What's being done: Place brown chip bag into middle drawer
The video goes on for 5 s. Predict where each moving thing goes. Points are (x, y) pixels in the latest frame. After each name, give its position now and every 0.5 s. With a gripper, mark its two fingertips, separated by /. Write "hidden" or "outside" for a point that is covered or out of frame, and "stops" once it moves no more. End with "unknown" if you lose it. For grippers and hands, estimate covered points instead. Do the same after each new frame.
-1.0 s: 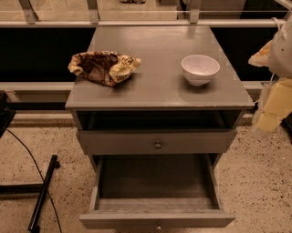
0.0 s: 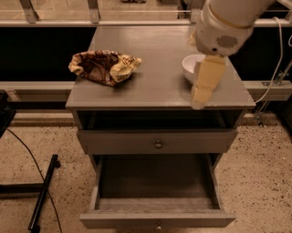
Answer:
brown chip bag: (104, 68) (104, 68) (104, 68) (104, 68) (103, 70) (101, 73) (100, 91) (100, 116) (130, 146) (146, 157) (163, 169)
robot gripper with yellow fingers: (197, 107)/(190, 41) (150, 85)/(146, 36) (120, 82)/(120, 40) (109, 81)/(111, 48) (104, 78)/(107, 59) (104, 78)/(106, 69) (106, 88)/(106, 83) (108, 102)/(106, 97) (139, 128)/(136, 123) (156, 142)/(153, 138) (172, 157)/(170, 153)

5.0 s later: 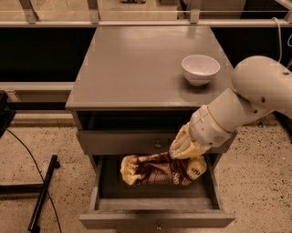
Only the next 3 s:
brown chip bag: (163, 169) (168, 170) (171, 177) (170, 182) (168, 180) (171, 183) (174, 193)
robot gripper with yellow fingers: (172, 157)/(170, 153) (177, 160)/(175, 156) (181, 169)/(180, 165) (181, 175)/(179, 171) (178, 174)/(177, 171) (179, 178)/(178, 168) (179, 190)/(178, 159)

